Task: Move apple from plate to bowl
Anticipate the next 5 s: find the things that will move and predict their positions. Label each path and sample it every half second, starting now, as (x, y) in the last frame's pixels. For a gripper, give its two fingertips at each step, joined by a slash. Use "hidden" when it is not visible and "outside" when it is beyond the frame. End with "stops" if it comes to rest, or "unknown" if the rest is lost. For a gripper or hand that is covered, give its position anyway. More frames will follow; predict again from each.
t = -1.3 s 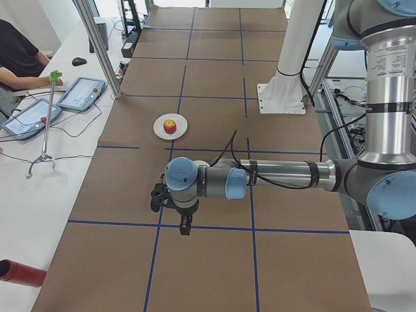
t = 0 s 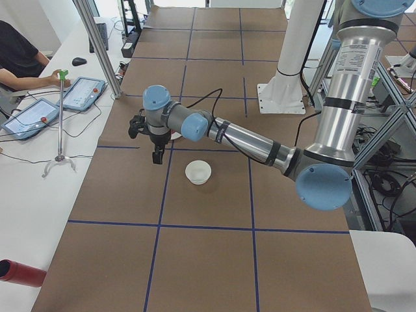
red-yellow apple: hidden (170, 127) (170, 127) (170, 127) (170, 127) (170, 127) (168, 126) (165, 125) (174, 136) (188, 154) (194, 161)
black robot gripper: (157, 164)/(160, 157) (165, 142)/(167, 135) (169, 130)/(170, 125) (170, 128)/(171, 123) (169, 130)/(170, 125) (168, 132)/(170, 127) (167, 131)/(168, 125) (165, 130)/(166, 124) (175, 142)/(176, 136) (191, 161)/(192, 154) (197, 169)/(198, 161)

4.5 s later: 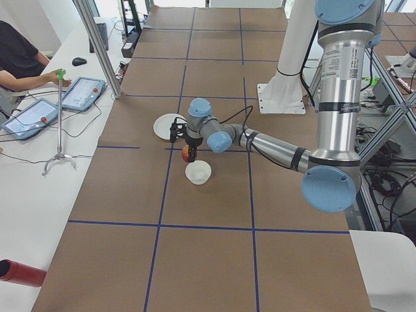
red-yellow apple: (188, 154) (195, 162) (201, 169) (202, 172) (202, 174) hidden hidden hidden (202, 174) hidden hidden
black robot gripper: (191, 161)/(192, 154) (197, 169)/(198, 162) (203, 176)/(203, 169) (204, 177)/(204, 170) (202, 176)/(203, 169) (185, 193)/(188, 185) (168, 209)/(173, 202) (167, 229)/(171, 220) (176, 241)/(178, 232) stops

